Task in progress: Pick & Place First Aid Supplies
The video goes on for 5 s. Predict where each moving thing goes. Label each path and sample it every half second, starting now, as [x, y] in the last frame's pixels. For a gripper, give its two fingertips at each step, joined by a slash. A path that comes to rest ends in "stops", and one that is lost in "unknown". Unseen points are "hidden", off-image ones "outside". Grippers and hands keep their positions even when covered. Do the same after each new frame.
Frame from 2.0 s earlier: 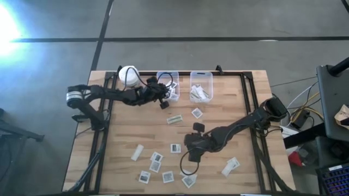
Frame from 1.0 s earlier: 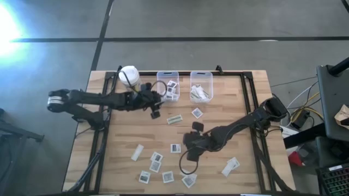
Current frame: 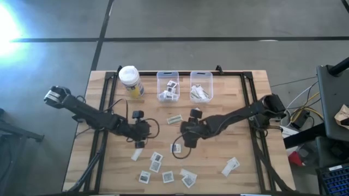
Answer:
robot's left gripper: [151, 126]/[152, 132] [152, 124]/[152, 131] [153, 122]/[154, 128] [150, 118]/[151, 124] stops
robot's right gripper: [185, 130]/[186, 124] [181, 124]/[182, 119] [178, 122]/[178, 116] [177, 123]/[177, 118] [178, 122]/[179, 117] [179, 121]/[180, 118] [181, 119]/[181, 119] [184, 116]/[184, 116] [193, 91]/[193, 91] [203, 83]/[203, 83] [202, 93]/[202, 93]

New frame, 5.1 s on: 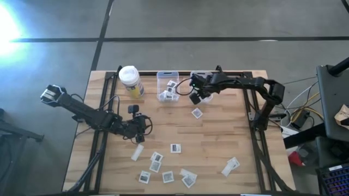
square white wipe packet: [156, 157] [156, 157] [156, 157] [156, 157] [156, 157] [156, 157] [157, 157] [157, 149] [157, 139] stops
square white wipe packet: [155, 167] [155, 167] [155, 167] [155, 167] [155, 167] [155, 167] [155, 167] [157, 160] [159, 150] stops
robot's left gripper: [150, 118]/[151, 124] [150, 118]/[151, 124] [150, 118]/[151, 124] [150, 122]/[152, 128] [151, 140]/[150, 146] [154, 148]/[153, 153] [155, 152]/[154, 157] [155, 143]/[154, 148] [152, 134]/[152, 138] [152, 134]/[152, 135] [154, 134]/[154, 134]
robot's right gripper: [202, 94]/[202, 94] [202, 94]/[203, 93] [201, 94]/[204, 92] [200, 104]/[202, 102] [199, 114]/[200, 112] [199, 115]/[200, 113] stops

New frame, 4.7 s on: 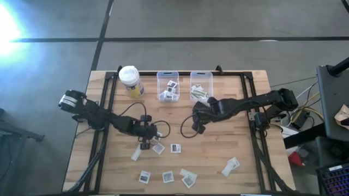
square white wipe packet: [156, 137] [156, 137] [156, 137] [156, 137] [156, 137] [156, 137] [151, 139] [145, 142] stops
robot's left gripper: [152, 134]/[152, 135] [156, 133]/[156, 134] [155, 130]/[154, 137] [155, 129]/[154, 135] [151, 132]/[151, 136] [151, 134]/[151, 134] [152, 134]/[152, 134] [150, 133]/[150, 134] [142, 138]/[142, 144] stops
robot's right gripper: [198, 116]/[199, 115] [198, 116]/[199, 115] [198, 116]/[199, 115] [198, 116]/[199, 115] [198, 116]/[199, 115] [198, 116]/[199, 115] [198, 117]/[199, 115] [198, 125]/[199, 123] stops

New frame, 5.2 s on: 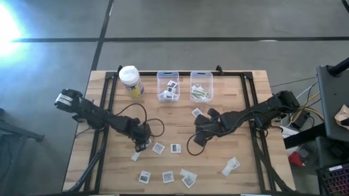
square white wipe packet: [147, 142] [147, 139] [149, 131] [156, 117] [162, 103] [165, 96] [169, 89] stops
robot's left gripper: [140, 135]/[142, 141] [143, 136]/[143, 136] [147, 132]/[147, 132] [154, 117]/[154, 117] [162, 92]/[162, 92] [164, 84]/[164, 84] [165, 84]/[165, 84] [163, 80]/[165, 84] [156, 92]/[158, 97] [151, 118]/[152, 124] [145, 132]/[145, 137]
robot's right gripper: [198, 127]/[199, 126] [198, 127]/[199, 126] [198, 127]/[199, 126] [198, 127]/[199, 126] [198, 126]/[199, 125] [198, 125]/[199, 123] [198, 125]/[199, 123] [202, 125]/[203, 123] [199, 124]/[200, 123] [205, 134]/[207, 130] [198, 122]/[201, 118]

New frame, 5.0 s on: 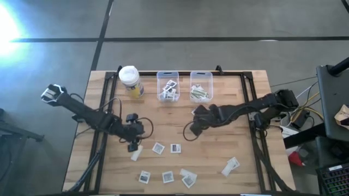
square white wipe packet: [197, 113] hidden hidden hidden hidden hidden hidden [193, 85] [180, 79] [173, 85] [171, 88]
robot's right gripper: [196, 121]/[200, 118] [194, 116]/[197, 113] [194, 117]/[198, 114] [196, 118]/[199, 115] [198, 116]/[200, 115] [200, 116]/[200, 116] [198, 111]/[198, 111] [195, 91]/[195, 91] [178, 83]/[179, 83] [171, 88]/[171, 88] [171, 92]/[172, 91]

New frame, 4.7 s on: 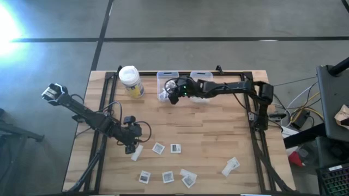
white wrapped bandage: [137, 152] [137, 152] [137, 152] [137, 152] [137, 152] [137, 152] [137, 152] [136, 152] [136, 152] [135, 150] [139, 143]
robot's left gripper: [141, 135]/[141, 140] [141, 135]/[141, 140] [140, 138]/[140, 143] [133, 147]/[134, 152] [132, 149]/[134, 153] [134, 151]/[136, 155] [133, 152]/[136, 156] [131, 149]/[134, 153] [131, 148]/[132, 150] [132, 149]/[132, 149] [139, 142]/[139, 142]
robot's right gripper: [172, 90]/[172, 90] [170, 93]/[172, 91] [176, 98]/[178, 94] [176, 111]/[177, 107] [177, 115]/[178, 112] [177, 124]/[178, 122] [177, 124]/[178, 122] [178, 124]/[178, 122] [178, 124]/[178, 122] [178, 126]/[179, 124] [181, 138]/[181, 136]

